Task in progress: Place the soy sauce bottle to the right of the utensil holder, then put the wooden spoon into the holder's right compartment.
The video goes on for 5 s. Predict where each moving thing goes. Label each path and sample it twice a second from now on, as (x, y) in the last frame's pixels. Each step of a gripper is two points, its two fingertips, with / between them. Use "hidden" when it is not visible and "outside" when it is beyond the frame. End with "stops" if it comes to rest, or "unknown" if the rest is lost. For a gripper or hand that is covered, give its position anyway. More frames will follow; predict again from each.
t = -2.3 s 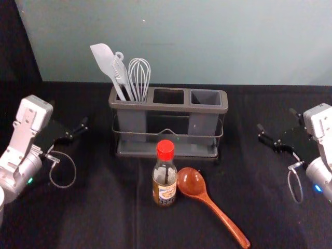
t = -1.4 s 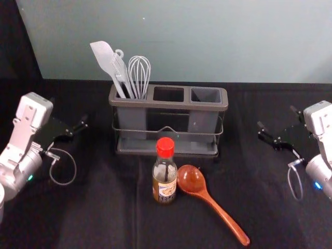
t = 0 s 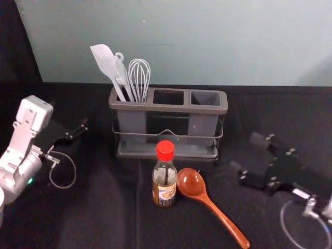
soy sauce bottle with red cap: (165, 175) (165, 175) (165, 175) (165, 175) (165, 175) (164, 174) (194, 172) (224, 170) (250, 160) (257, 139) (250, 129)
robot's right gripper: (230, 165)/(250, 137) (188, 177)/(203, 146) (165, 172)/(179, 140) (151, 168)/(165, 137) (151, 165)/(164, 138) (155, 158)/(161, 145) (158, 155)/(163, 143) (202, 154)/(209, 141) (256, 139)/(265, 129) (260, 112)/(269, 105) (249, 105)/(257, 98)

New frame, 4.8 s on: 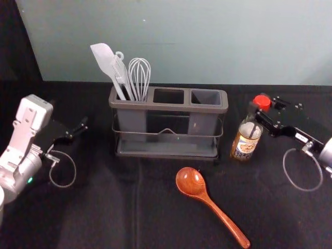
robot's right gripper: (250, 106)/(259, 99) (249, 106)/(258, 99) (248, 104)/(257, 97) (245, 105)/(259, 95) (242, 109)/(264, 92) (245, 100)/(270, 79) (203, 146)/(225, 120) (183, 193)/(206, 170) (183, 193)/(205, 171) (177, 190)/(199, 168) (175, 190)/(196, 169)

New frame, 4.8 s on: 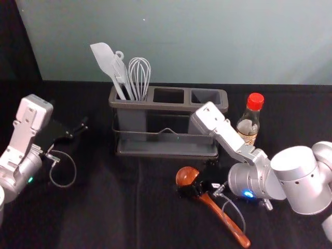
wooden spoon: (210, 203) (210, 203) (210, 203) (210, 198) (209, 166) (213, 104) (210, 75) (204, 69) (198, 62) (199, 67) (206, 84)
robot's right gripper: (176, 190)/(197, 168) (175, 191)/(196, 170) (175, 190)/(195, 170) (175, 188)/(193, 169) (175, 151)/(195, 128) (182, 82)/(207, 57) (179, 26)/(206, 5) (165, 15)/outside (161, 26)/(184, 6) (173, 43)/(195, 21) (191, 63)/(214, 41)

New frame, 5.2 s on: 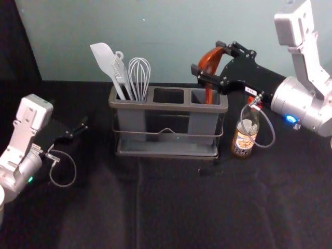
wooden spoon: (209, 91) (206, 95) (204, 100) (197, 98) stops
robot's right gripper: (194, 70)/(216, 49) (194, 80)/(216, 60) (193, 81)/(216, 60) (193, 80)/(220, 56) (211, 81)/(243, 55) (233, 111)/(271, 87) (239, 139)/(275, 121) (233, 153)/(267, 140) stops

